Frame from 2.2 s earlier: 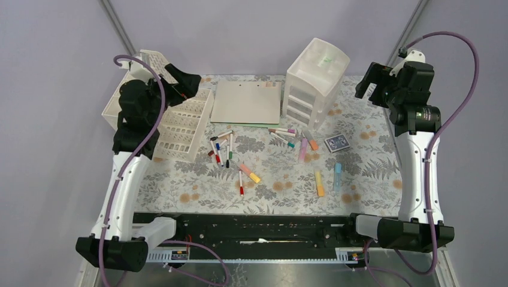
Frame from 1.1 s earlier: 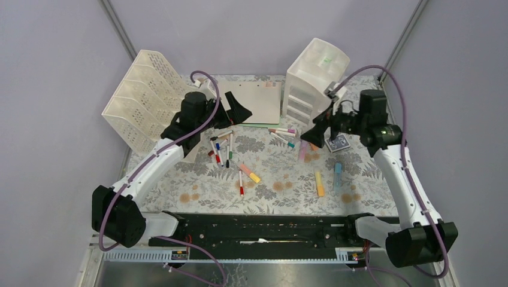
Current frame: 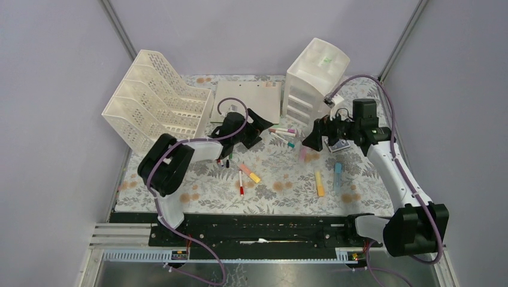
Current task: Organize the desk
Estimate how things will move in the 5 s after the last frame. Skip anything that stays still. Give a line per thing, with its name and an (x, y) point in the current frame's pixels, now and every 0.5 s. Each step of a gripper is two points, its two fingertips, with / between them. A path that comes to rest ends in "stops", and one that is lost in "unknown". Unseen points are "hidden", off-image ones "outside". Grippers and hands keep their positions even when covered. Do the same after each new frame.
white drawer unit: (316, 82) (316, 82) (316, 82) (316, 82) (316, 82) (316, 82) (316, 82) (316, 82) (323, 80) (331, 76) (337, 75)
robot's left gripper: (261, 137)/(271, 123) (266, 126)/(273, 112) (266, 126)/(271, 113) (265, 123)/(267, 115) (263, 116)/(263, 115) (264, 121)/(268, 114) (231, 108)/(250, 101) (198, 124)/(219, 117) (197, 134)/(216, 125) (203, 135)/(222, 126) (209, 132)/(227, 123)
robot's right gripper: (302, 142)/(315, 133) (306, 142)/(320, 135) (306, 141)/(320, 134) (306, 141)/(320, 134) (305, 142)/(318, 135) (300, 143)/(311, 135) (276, 127)/(287, 111) (264, 111)/(271, 100) (272, 104)/(275, 100) (291, 99)/(297, 94) (281, 111)/(292, 104)

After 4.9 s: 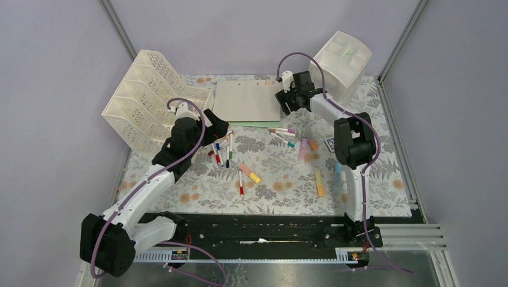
robot's left gripper: (209, 132)/(227, 123) (212, 132)/(229, 123) (214, 131)/(231, 120) (215, 132)/(231, 121) (218, 133)/(234, 123) (224, 131)/(239, 123) (231, 124)/(250, 129) (240, 109)/(255, 124) (244, 107)/(258, 123) (249, 107)/(259, 119) (254, 109)/(255, 111)
robot's right gripper: (283, 110)/(294, 103) (276, 114)/(289, 110) (271, 111)/(283, 111) (269, 113)/(280, 114) (268, 110)/(276, 111) (267, 106)/(271, 108) (268, 107)/(268, 107) (267, 106)/(267, 106) (266, 104)/(266, 104) stops

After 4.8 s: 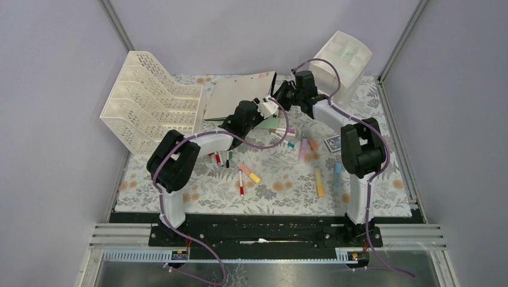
beige binder: (240, 97) (244, 96) (244, 95) (243, 94) (242, 93) (238, 90) (249, 82) (262, 85) (271, 115) (275, 131) (275, 133)
robot's left gripper: (252, 107)/(257, 114) (255, 107)/(255, 107) (251, 104)/(251, 104) (248, 102)/(248, 102) (247, 101)/(248, 101) (243, 98)/(253, 105) (227, 90)/(246, 98) (215, 79)/(228, 83) (228, 78)/(235, 89) (250, 96)/(251, 113) (260, 120)/(261, 134)
robot's right gripper: (265, 103)/(265, 103) (266, 99)/(266, 99) (262, 89)/(269, 90) (269, 90)/(278, 91) (260, 99)/(267, 100) (262, 97)/(262, 97) (269, 91)/(269, 91) (292, 90)/(292, 90) (302, 121)/(302, 121) (305, 131)/(305, 131) (304, 132)/(304, 132)

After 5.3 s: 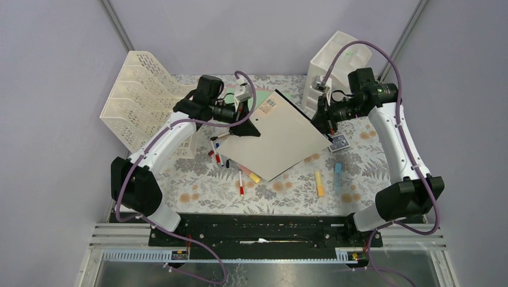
beige binder: (274, 135) (267, 131) (258, 126) (259, 121) (261, 116) (260, 111) (258, 106) (259, 105) (261, 104) (258, 99) (253, 91)
robot's left gripper: (261, 131)/(261, 134) (248, 133)/(248, 135) (240, 123)/(240, 126) (239, 117)/(239, 119) (240, 112)/(240, 115) (239, 110)/(240, 112) (238, 107)/(239, 109) (240, 107)/(240, 110) (242, 105)/(242, 108) (231, 89)/(239, 101) (176, 82)/(200, 84)
robot's right gripper: (304, 132)/(304, 132) (306, 123)/(307, 113) (318, 109)/(321, 93) (314, 117)/(315, 105) (295, 119)/(293, 105) (307, 106)/(312, 90) (301, 115)/(304, 98) (287, 113)/(289, 99) (284, 108)/(284, 108) (283, 106)/(283, 106) (282, 98)/(282, 98)

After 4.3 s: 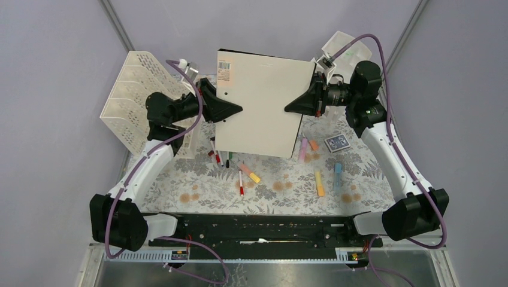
beige binder: (261, 103) (255, 95) (246, 87) (213, 80) (198, 69) (186, 69) (173, 71) (170, 77) (168, 84) (157, 90) (156, 91)
robot's left gripper: (241, 101)/(242, 106) (202, 79)/(221, 87) (162, 91)/(187, 89) (156, 100)/(182, 95) (157, 104)/(179, 93) (149, 102)/(172, 90) (145, 100)/(169, 86) (145, 99)/(169, 85) (146, 99)/(170, 85) (145, 99)/(170, 87) (168, 110)/(192, 102)
robot's right gripper: (284, 107)/(284, 107) (283, 102)/(283, 102) (267, 95)/(267, 95) (232, 88)/(232, 88) (217, 75)/(217, 75) (204, 79)/(204, 79) (193, 81)/(193, 81) (189, 87)/(189, 87) (189, 92)/(190, 89) (188, 100)/(192, 90) (213, 97)/(216, 80)

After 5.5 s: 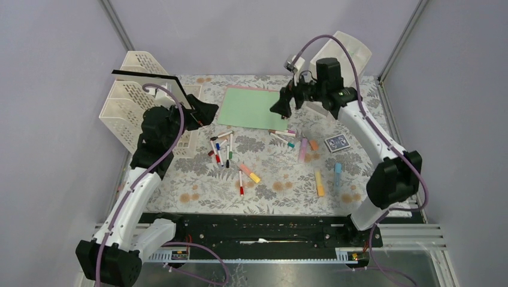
green clipboard: (254, 108) (254, 108) (254, 108) (254, 108) (254, 108) (254, 109) (254, 115) stops
robot's left gripper: (199, 110)/(217, 105) (220, 122)/(234, 115) (225, 125)/(241, 117) (223, 126)/(240, 118) (224, 127)/(241, 119) (224, 126)/(241, 118) (225, 125)/(242, 118) (227, 123)/(244, 116) (228, 124)/(245, 117) (230, 132)/(247, 126) (224, 138)/(241, 131)
robot's right gripper: (270, 109)/(280, 94) (288, 128)/(301, 114) (279, 115)/(295, 106) (283, 109)/(292, 106) (286, 111)/(291, 110) (286, 113)/(290, 112) (287, 111)/(288, 111) (290, 104)/(290, 104) (278, 109)/(287, 104) (280, 127)/(295, 121) (283, 123)/(299, 121)

